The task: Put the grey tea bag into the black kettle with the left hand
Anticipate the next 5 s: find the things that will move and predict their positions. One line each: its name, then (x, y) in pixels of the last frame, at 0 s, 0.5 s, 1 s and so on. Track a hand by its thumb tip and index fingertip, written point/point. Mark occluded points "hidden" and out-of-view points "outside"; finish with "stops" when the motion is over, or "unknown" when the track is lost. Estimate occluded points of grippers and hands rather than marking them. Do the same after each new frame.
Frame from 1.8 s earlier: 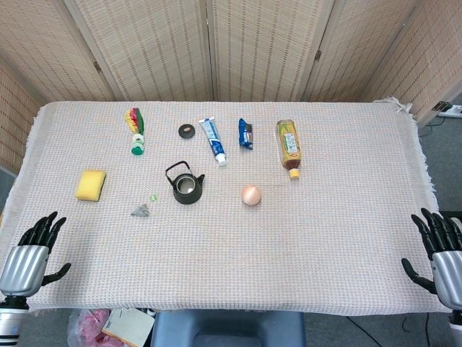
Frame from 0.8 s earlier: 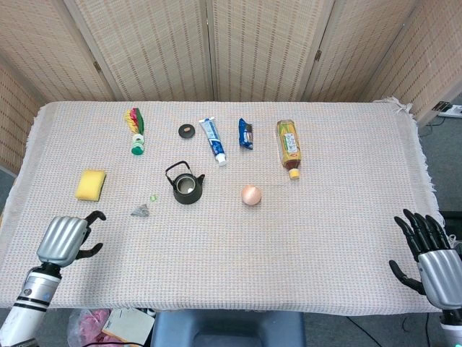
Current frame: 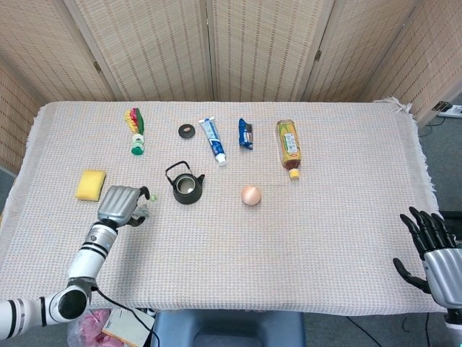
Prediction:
left robot hand: (144, 218)/(148, 198) (150, 211)/(153, 194) (153, 206)/(156, 191) (154, 204)/(156, 191) (155, 202)/(156, 191) (154, 204)/(155, 194) (153, 204)/(154, 196) (153, 203)/(153, 198) (151, 200)/(152, 196) (149, 198)/(150, 194) (146, 187)/(147, 184)
right robot hand: (395, 260)/(401, 215) (399, 258)/(407, 214) (402, 257)/(411, 213) (402, 256)/(412, 211) (402, 255)/(412, 212) (403, 256)/(413, 213) (404, 257)/(414, 213) (403, 256)/(412, 212) stops

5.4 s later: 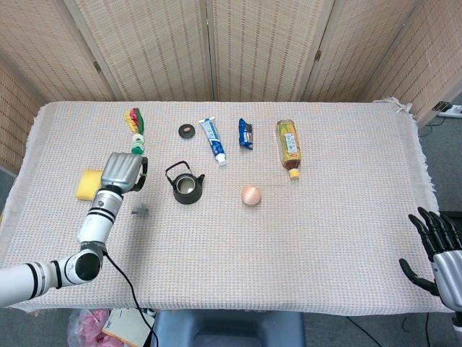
grey tea bag: (141, 210) (152, 185) (199, 177) (185, 183) stops
left robot hand: (143, 177)/(144, 173) (159, 162)/(161, 158) (175, 160)/(176, 156) (174, 163)/(175, 159) (176, 190)/(178, 187) (186, 236)/(202, 202) (178, 218)/(192, 191) (172, 203)/(184, 183) (174, 205)/(185, 187) stops
right robot hand: (401, 260)/(410, 215) (404, 257)/(414, 212) (410, 255)/(423, 210) (413, 254)/(427, 209) (404, 258)/(415, 213) (410, 260)/(423, 215) (411, 257)/(424, 213) stops

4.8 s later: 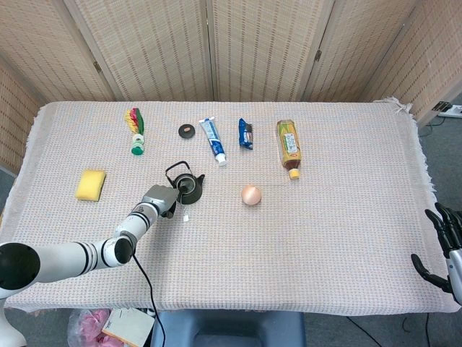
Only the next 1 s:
left robot hand: (175, 205)/(186, 189) (178, 207)/(188, 188) (153, 217)/(172, 191)
right robot hand: (413, 254)/(427, 210) (411, 260)/(423, 215) (409, 264)/(421, 220)

